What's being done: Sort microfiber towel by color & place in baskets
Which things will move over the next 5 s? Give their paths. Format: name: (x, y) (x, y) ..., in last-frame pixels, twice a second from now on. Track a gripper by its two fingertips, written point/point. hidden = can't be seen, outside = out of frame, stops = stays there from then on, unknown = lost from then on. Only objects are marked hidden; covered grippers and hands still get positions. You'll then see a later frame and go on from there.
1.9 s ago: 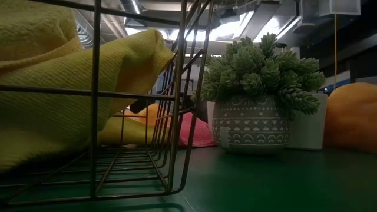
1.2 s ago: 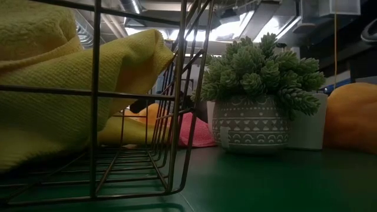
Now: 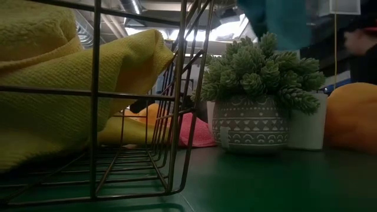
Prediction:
teal towel: (277, 15) (274, 56) hidden hidden hidden hidden hidden hidden hidden hidden hidden
left gripper: outside (87, 21)/(113, 31) (83, 29)/(109, 38) (76, 35)/(100, 41) (61, 39)/(80, 37) (59, 55)/(77, 55) (59, 66)/(77, 66) (59, 68)/(77, 68) (66, 61)/(82, 61) outside outside
right gripper: outside (267, 25)/(276, 26) (273, 57)/(284, 57) (277, 82)/(293, 82) (277, 82)/(300, 82) (277, 82)/(300, 82) (277, 82)/(300, 82) (275, 79)/(299, 79) (267, 64)/(289, 64) outside outside

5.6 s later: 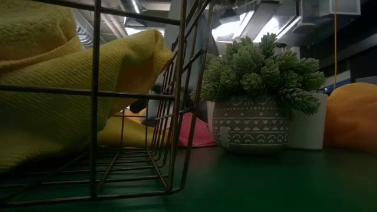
gray towel: (181, 62) (181, 50) (185, 52) (187, 51) (197, 49) (224, 46) (264, 45) hidden hidden hidden hidden
left gripper: outside outside outside outside outside outside (147, 8)/(153, 9) (146, 10)/(152, 10) (149, 20)/(165, 19) (151, 40)/(175, 38) (154, 62)/(177, 59)
right gripper: outside outside outside outside outside outside (267, 1)/(274, 1) (274, 38)/(284, 39) (277, 63)/(296, 65) (278, 70)/(302, 73) (280, 73)/(304, 76)

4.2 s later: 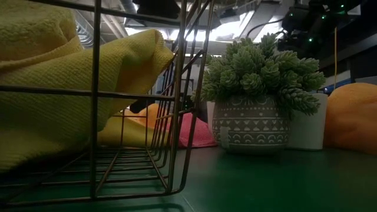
pink towel: (192, 131) (192, 131) (192, 131) (192, 131) (192, 132) (192, 132) (174, 90) (157, 49) (133, 40) (104, 52) (81, 62)
left gripper: (150, 26)/(174, 25) (152, 49)/(176, 46) (154, 71)/(178, 68) (157, 92)/(180, 89) (161, 108)/(179, 105) (165, 124)/(178, 122) (155, 75)/(166, 75) (145, 26)/(154, 27) (125, 17)/(133, 17) (99, 33)/(106, 33) (75, 47)/(85, 45)
right gripper: (277, 68)/(300, 71) (279, 71)/(303, 74) (281, 74)/(305, 77) (283, 77)/(306, 79) (283, 77)/(306, 79) (283, 77)/(306, 79) (284, 84)/(305, 86) (285, 91)/(304, 93) stops

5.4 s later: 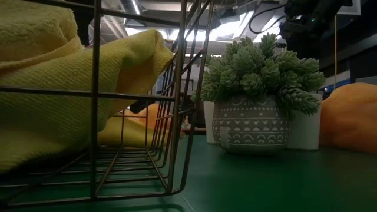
yellow towel: (127, 132) (127, 132) (127, 132) (127, 132) (127, 132) (125, 132) (121, 131) (122, 126) (124, 121) (121, 40) (64, 21)
wire basket: (97, 100) (97, 100) (97, 100) (97, 100) (97, 100) (124, 105) (119, 100) stops
left gripper: (65, 53)/(87, 47) (62, 21)/(88, 16) (51, 44)/(74, 43) (52, 73)/(73, 73) (59, 106)/(82, 106) (77, 127)/(97, 127) (82, 124)/(91, 124) (85, 99)/(93, 99) (88, 74)/(95, 74) outside outside

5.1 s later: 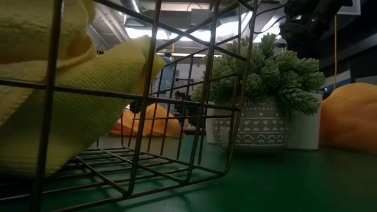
yellow towel: (50, 21) (97, 32) (94, 68) (94, 92) stops
right gripper: (286, 94)/(303, 95) (286, 94)/(303, 95) (284, 89)/(303, 90) (270, 59)/(294, 63) (235, 20)/(263, 29) (201, 36)/(227, 46) (180, 65)/(203, 72) (167, 89)/(188, 94) (153, 114)/(174, 116) (151, 122)/(165, 123) (159, 105)/(166, 106)

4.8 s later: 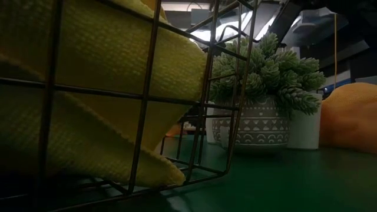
orange towel: (147, 122) hidden hidden (225, 36) (303, 29) hidden (342, 50) (345, 60) (349, 72) (348, 82) (348, 92)
right gripper: (154, 121)/(161, 121) (166, 82)/(173, 83) outside outside outside outside outside (348, 6)/(359, 5) (353, 42)/(375, 58) (344, 62)/(374, 72) (334, 81)/(373, 86)

